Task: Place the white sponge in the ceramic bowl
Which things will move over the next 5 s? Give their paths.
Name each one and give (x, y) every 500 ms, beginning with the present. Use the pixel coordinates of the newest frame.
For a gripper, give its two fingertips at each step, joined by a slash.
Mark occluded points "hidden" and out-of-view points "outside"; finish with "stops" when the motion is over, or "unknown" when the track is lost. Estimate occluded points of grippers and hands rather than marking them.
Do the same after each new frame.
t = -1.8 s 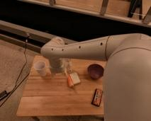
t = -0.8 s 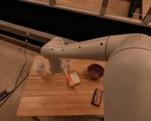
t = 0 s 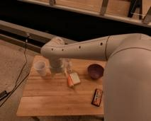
robot's right gripper: (53, 80)/(67, 78) (53, 80)/(67, 78) (53, 80)/(67, 78) (58, 78)/(72, 77) (65, 77)/(79, 75) (68, 78)/(81, 75) (70, 77)/(82, 74) (71, 78)/(82, 75) (69, 79)/(80, 75) (68, 78)/(79, 75) (69, 76)/(79, 73)

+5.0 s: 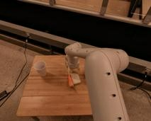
white sponge: (76, 79) (76, 79) (76, 79) (76, 79) (76, 79) (76, 79) (76, 78) (77, 78) (77, 75) (77, 70) (81, 66)
orange toy carrot: (71, 82) (71, 82) (71, 82) (71, 82) (71, 82) (69, 82) (67, 83) (66, 83) (66, 83) (66, 82) (66, 81)
robot's right gripper: (69, 76)/(79, 73) (69, 75)/(80, 73) (69, 76)/(80, 73) (69, 76)/(80, 74) (69, 77)/(80, 74) (72, 77)/(77, 75) (75, 75)/(76, 75) (75, 74)/(76, 73) (75, 71)/(76, 71) (75, 66)/(76, 66) (79, 62)/(80, 62)

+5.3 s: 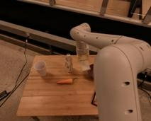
white sponge: (85, 65) (92, 66) (96, 68) (99, 70) (100, 70) (99, 70) (99, 69) (97, 71) (97, 72) stops
robot's right gripper: (84, 62)/(85, 61) (90, 62)/(91, 62) (95, 64)/(96, 64) (99, 66)/(100, 66) (99, 66)/(100, 66) (94, 67)/(103, 66) (90, 66)/(105, 64) (90, 66)/(105, 65) (88, 65)/(103, 63) (82, 65)/(96, 62) (75, 66)/(89, 61)

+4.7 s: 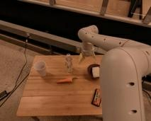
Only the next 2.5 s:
robot's right gripper: (79, 65)/(94, 62) (70, 66)/(84, 60) (64, 69)/(76, 60) (61, 71)/(72, 61) stops

